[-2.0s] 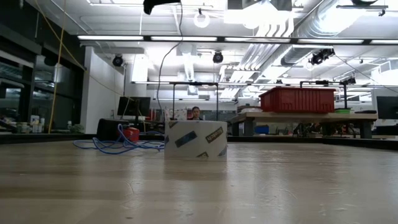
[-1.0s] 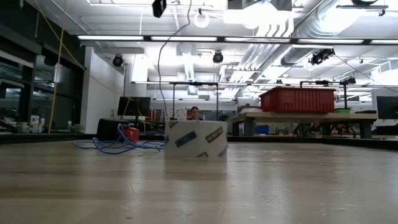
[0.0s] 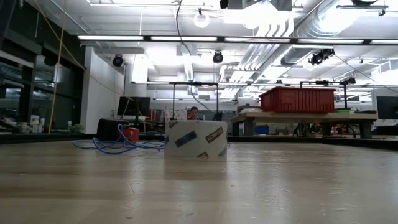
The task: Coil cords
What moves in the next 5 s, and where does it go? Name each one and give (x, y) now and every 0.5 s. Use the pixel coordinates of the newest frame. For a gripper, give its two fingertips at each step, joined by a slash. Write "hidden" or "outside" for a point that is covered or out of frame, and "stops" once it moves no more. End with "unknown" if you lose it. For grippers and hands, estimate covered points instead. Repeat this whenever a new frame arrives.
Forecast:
thin grey cord: (188, 57) (185, 58) (187, 59) (183, 62) (176, 62) (173, 61) (174, 61) (166, 63) (169, 63) stops

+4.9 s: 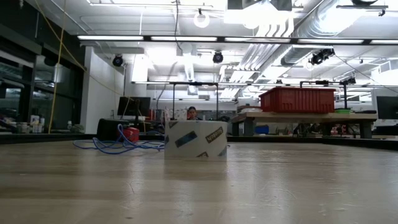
thin grey cord: (173, 62) (167, 60) (168, 60) (169, 59) (170, 58) (175, 58) (175, 58) (170, 58) (182, 58) (187, 57) (190, 56)
left gripper: outside outside outside outside outside outside (145, 4)/(149, 5) (146, 6)/(150, 6) (127, 7)/(170, 12) outside outside

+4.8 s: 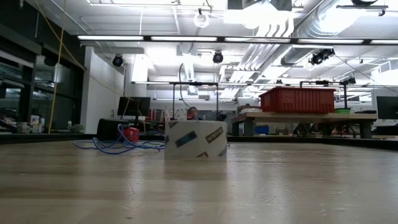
thin grey cord: (188, 56) (193, 57) (198, 58) (190, 57) (154, 53) (153, 58) (156, 59) (160, 60) (163, 60) (160, 61) (158, 61)
left gripper: outside outside outside outside outside (116, 16)/(120, 16) (129, 9)/(134, 10) (143, 3)/(147, 4) (141, 4)/(146, 4) (125, 9)/(129, 9) (132, 5)/(136, 6)

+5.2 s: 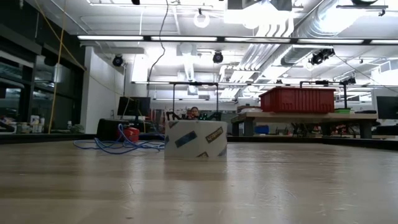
left gripper: (134, 4)/(138, 4) (136, 4)/(140, 4) (138, 3)/(142, 4) (137, 5)/(141, 6) (138, 5)/(142, 6) (142, 4)/(146, 4) (145, 3)/(148, 3) (143, 4)/(147, 4) outside outside outside
right gripper: outside outside outside outside outside outside outside outside (210, 11)/(214, 11) (205, 18)/(209, 18) (199, 24)/(203, 24)

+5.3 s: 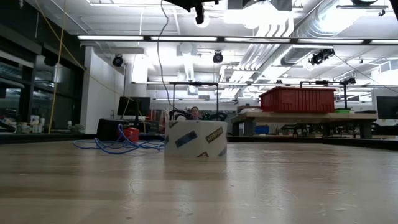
thin grey cord: (161, 58) (176, 58) (199, 58) (206, 58) (210, 58) (205, 58) (194, 59) (191, 59) (192, 58) (195, 58) (179, 59)
right gripper: (198, 24)/(202, 23) (208, 6)/(212, 6) outside outside outside outside outside outside outside outside outside

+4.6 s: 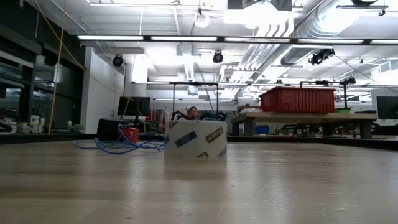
thin grey cord: (196, 58) (175, 60) (184, 58) (185, 58) (186, 58) (186, 58) (184, 58) (184, 58) (195, 59) (199, 60) (201, 59)
right gripper: outside outside (216, 1)/(220, 1) (213, 2)/(217, 2) (210, 4)/(214, 4) (211, 6)/(214, 6) (211, 9)/(214, 9) (208, 9)/(211, 9) outside outside outside

